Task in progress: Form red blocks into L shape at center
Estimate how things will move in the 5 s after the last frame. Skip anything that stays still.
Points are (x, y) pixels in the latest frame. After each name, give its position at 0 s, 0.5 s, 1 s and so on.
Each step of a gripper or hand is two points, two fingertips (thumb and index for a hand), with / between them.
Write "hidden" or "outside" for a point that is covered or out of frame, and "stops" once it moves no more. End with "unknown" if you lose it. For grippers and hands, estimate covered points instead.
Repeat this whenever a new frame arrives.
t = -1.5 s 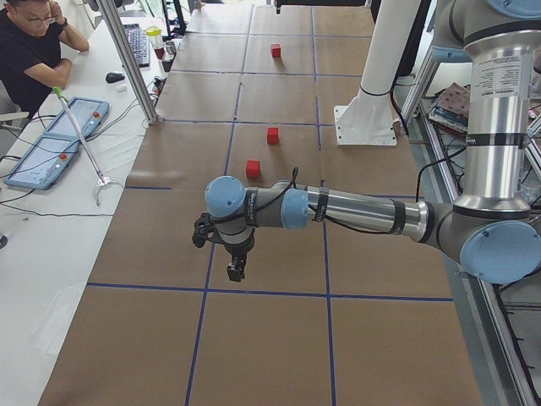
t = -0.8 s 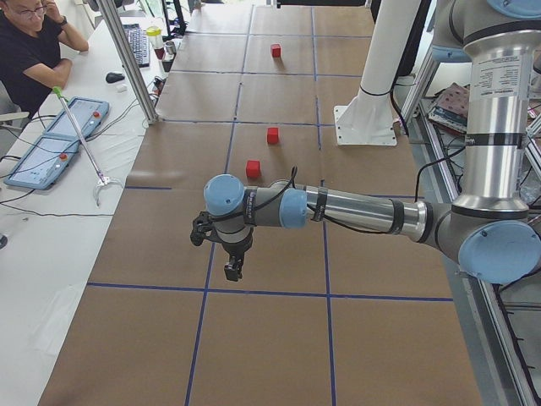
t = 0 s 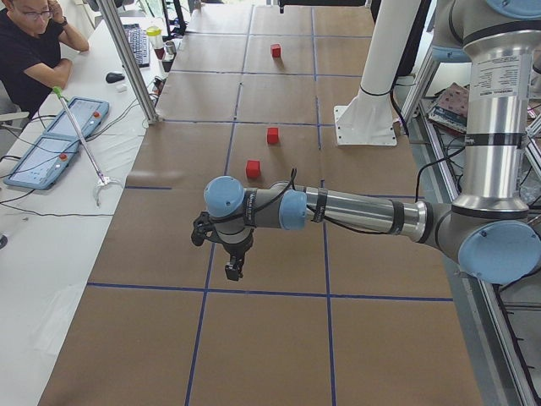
red block: (276, 51) (276, 51) (276, 51) (276, 51) (276, 51) (276, 51) (274, 51) (272, 52) (271, 60) (272, 82) (274, 99)
robot's left gripper: (239, 275)/(248, 247) (236, 263)/(247, 236) (235, 262)/(246, 235) (234, 260)/(245, 233) (234, 258)/(246, 231) (234, 258)/(246, 231) (234, 258)/(246, 232) (235, 256)/(247, 230) (235, 252)/(248, 226) stops
robot's right gripper: (283, 14)/(282, 7) (282, 17)/(280, 10) (282, 20)/(279, 13) (283, 25)/(279, 18) (278, 34)/(275, 27) (277, 46)/(275, 38) (278, 53)/(274, 44) (277, 54)/(275, 48) (270, 61)/(268, 57) (271, 85)/(270, 81) (273, 105)/(273, 99)

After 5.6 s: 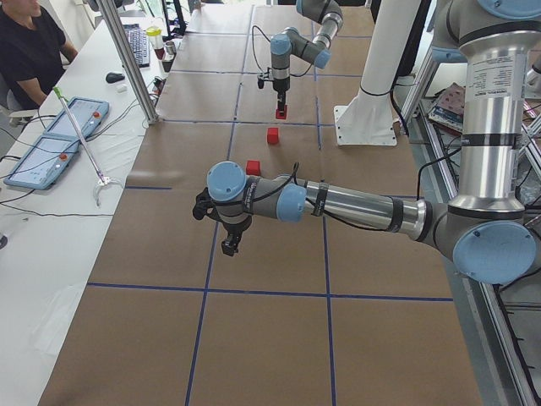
hand on the left: outside outside outside outside outside outside outside (56, 79)/(59, 83) (63, 64)/(68, 67) (70, 50)/(76, 53) (70, 51)/(76, 54)
hand on the right: outside outside (61, 49)/(66, 52) outside outside outside outside (68, 58)/(73, 62) (98, 40)/(105, 42) (125, 23)/(133, 25) (125, 23)/(133, 25)
robot's left gripper: (235, 249)/(248, 223) (235, 250)/(248, 224) (235, 250)/(248, 224) (235, 250)/(248, 224) (235, 250)/(248, 224) (235, 250)/(248, 224) (235, 249)/(248, 223) (235, 223)/(245, 198) (243, 167)/(247, 145) (265, 138)/(266, 121) (274, 139)/(275, 124)
robot's right gripper: (281, 117)/(281, 110) (283, 122)/(284, 115) (283, 125)/(283, 118) (283, 125)/(283, 118) (283, 125)/(283, 118) (283, 125)/(283, 118) (282, 124)/(283, 112) (279, 99)/(281, 88) (274, 73)/(277, 65) (273, 63)/(277, 55) (275, 59)/(280, 51)

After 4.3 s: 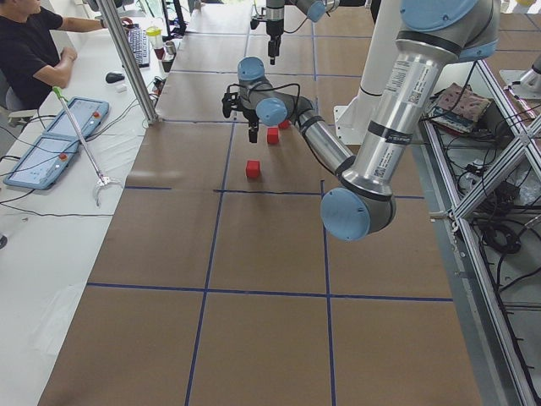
red block: (272, 135) (272, 135) (272, 135) (272, 135) (272, 135) (271, 133) (269, 127) (266, 121) (270, 120) stops
robot's left gripper: (255, 143)/(256, 124) (273, 139)/(275, 123) (275, 140)/(275, 125) (274, 140)/(273, 125) (272, 142)/(271, 129) (272, 141)/(271, 133) (267, 132)/(267, 125) (266, 126)/(266, 119) (270, 125)/(271, 118) stops
robot's right gripper: (273, 66)/(277, 58) (274, 60)/(278, 52) (276, 58)/(281, 50) (276, 59)/(281, 51) (278, 60)/(282, 52) (278, 61)/(282, 53) (278, 61)/(282, 53) (277, 59)/(281, 51) (274, 53)/(279, 45) stops

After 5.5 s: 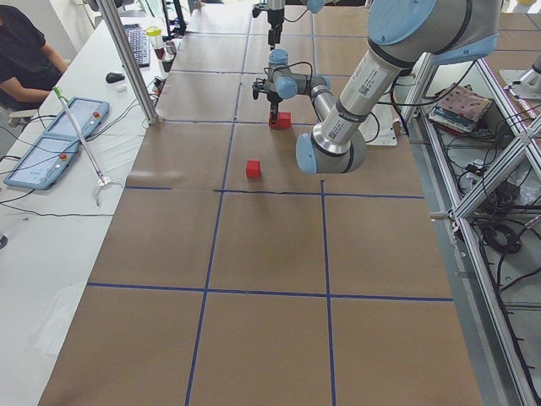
red block: (253, 169) (253, 169) (253, 169) (253, 169) (253, 169) (253, 169) (253, 169) (253, 169) (254, 164) (258, 150) (262, 137)
hand on the right: outside outside outside outside outside outside outside outside (26, 21)/(21, 26) (29, 26)/(23, 34) (31, 32)/(25, 43)
robot's left gripper: (273, 124)/(274, 117) (273, 124)/(274, 111) (264, 125)/(265, 112) (249, 147)/(253, 133) (243, 164)/(249, 150) (245, 172)/(251, 157) (248, 175)/(252, 159) (251, 176)/(255, 162) (252, 172)/(255, 162) (252, 152)/(251, 143) (263, 139)/(255, 132)

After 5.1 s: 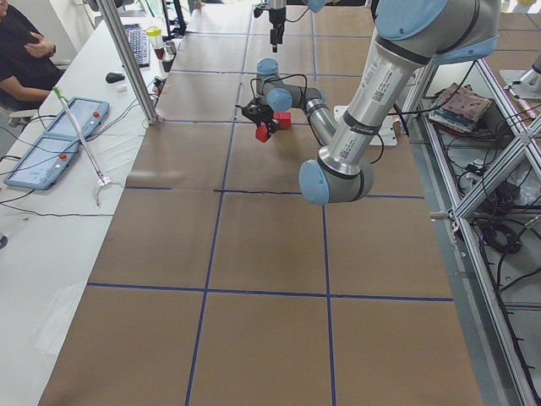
red block: (263, 133) (271, 128) (274, 126) stops
hand on the right: (32, 34)/(25, 45) outside outside outside (47, 36)/(51, 30) (52, 35)/(56, 30) (56, 35)/(61, 30) stops
robot's left gripper: (268, 137)/(259, 132) (279, 131)/(268, 129) (281, 127)/(270, 127) (280, 127)/(269, 127) (281, 128)/(270, 128) (281, 127)/(270, 127) (280, 127)/(269, 127) (280, 127)/(269, 127) (280, 128)/(269, 127) (284, 126)/(267, 126) (284, 123)/(266, 122)

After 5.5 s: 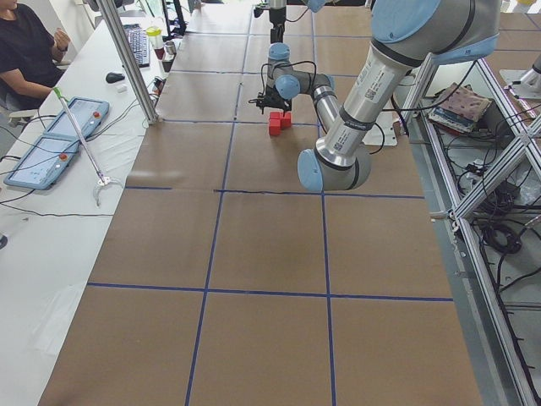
hand on the left: outside outside outside outside (57, 48)/(64, 52) (54, 47)/(61, 51) (55, 51)/(61, 55) (61, 61)/(66, 65) outside outside outside
hand on the right: (56, 35)/(59, 30) (56, 35)/(60, 30) (58, 35)/(61, 30) (59, 35)/(63, 31) (61, 35)/(65, 31) (60, 38)/(65, 39) (59, 48)/(65, 52) (62, 61)/(67, 64) outside outside outside
robot's left gripper: (283, 117)/(264, 114) (284, 116)/(265, 109) (278, 137)/(263, 123) (266, 171)/(257, 152) (242, 222)/(243, 197) (236, 260)/(238, 231) (245, 282)/(247, 252) (259, 274)/(261, 244) (261, 276)/(263, 246) (263, 279)/(264, 249) (266, 285)/(268, 255)
robot's right gripper: (276, 53)/(281, 46) (271, 46)/(276, 39) (266, 36)/(271, 29) (265, 24)/(267, 16) (270, 7)/outside (277, 0)/outside (284, 3)/outside (283, 4)/outside stops

